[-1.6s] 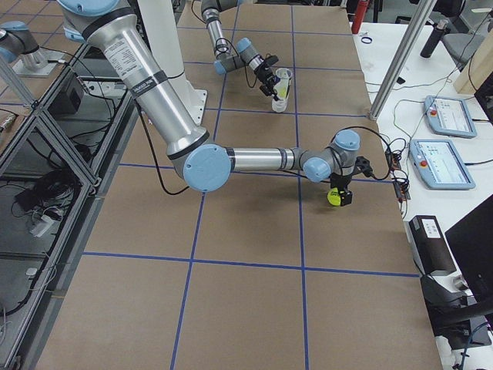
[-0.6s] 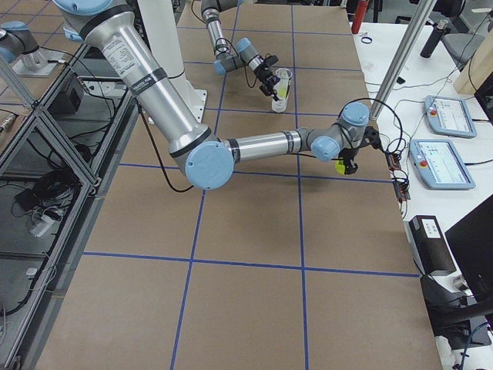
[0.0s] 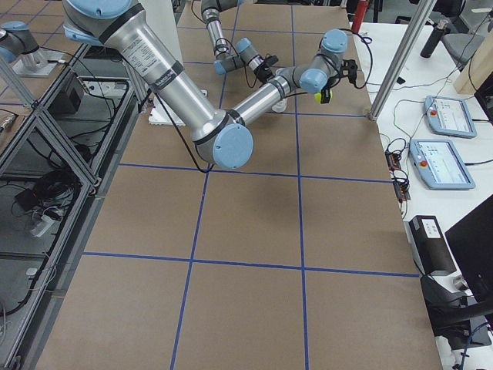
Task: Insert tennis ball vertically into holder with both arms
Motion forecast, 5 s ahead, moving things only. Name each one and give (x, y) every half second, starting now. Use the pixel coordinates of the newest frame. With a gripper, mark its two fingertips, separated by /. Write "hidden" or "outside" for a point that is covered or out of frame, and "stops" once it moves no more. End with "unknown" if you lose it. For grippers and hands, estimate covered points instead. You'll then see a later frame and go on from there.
yellow tennis ball: (323, 95) (311, 85) (300, 76) (289, 67) (286, 68) (285, 71) (284, 72) (284, 72) (284, 72) (284, 74) (283, 77)
robot's right gripper: (322, 91)/(323, 104) (302, 60)/(303, 72) (292, 58)/(292, 70) (287, 60)/(287, 72) (284, 61)/(285, 74) (284, 56)/(283, 72) (284, 56)/(284, 72) (284, 63)/(284, 67) (286, 67)/(286, 67) (282, 73)/(282, 73) (284, 69)/(284, 69)

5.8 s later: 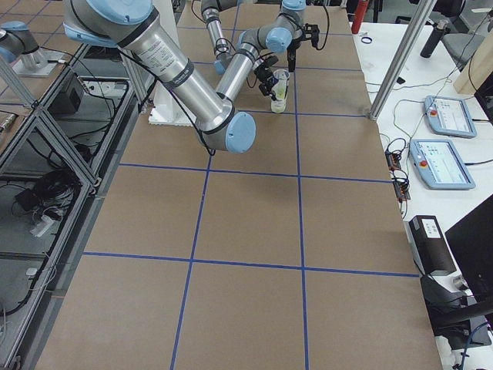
robot's left gripper: (285, 94)/(275, 101) (284, 93)/(274, 101) (283, 92)/(273, 100) (283, 92)/(272, 100) (282, 92)/(272, 99) (281, 91)/(271, 99) (274, 92)/(263, 99) (265, 93)/(253, 98) (268, 71)/(255, 74) (291, 45)/(281, 49) (299, 26)/(292, 32)
robot's right gripper: (290, 56)/(291, 72) (293, 55)/(294, 71) (296, 56)/(296, 73) (296, 57)/(296, 74) (297, 57)/(297, 74) (297, 58)/(297, 75) (296, 59)/(296, 76) (298, 60)/(298, 77) (303, 74)/(304, 92) (307, 111)/(311, 131) (309, 160)/(319, 179)

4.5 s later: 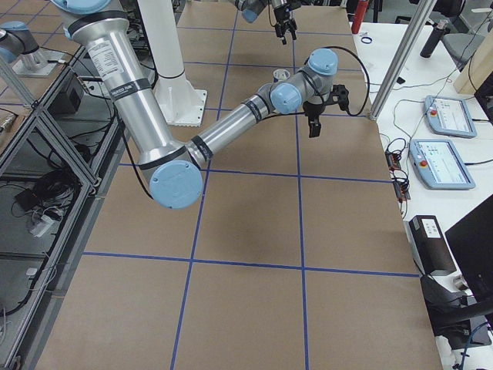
robot's left gripper: (292, 43)/(283, 47) (299, 25)/(293, 31) (297, 10)/(293, 16) (292, 2)/(289, 7) (281, 1)/(278, 7) outside stops
robot's right gripper: (308, 116)/(312, 136) (309, 163)/(318, 183) (298, 194)/(307, 215) (300, 214)/(311, 235) (294, 227)/(300, 252) (288, 230)/(292, 257) (286, 236)/(290, 262) (290, 234)/(293, 262) (286, 230)/(289, 258) (279, 232)/(281, 260) (278, 230)/(280, 258)

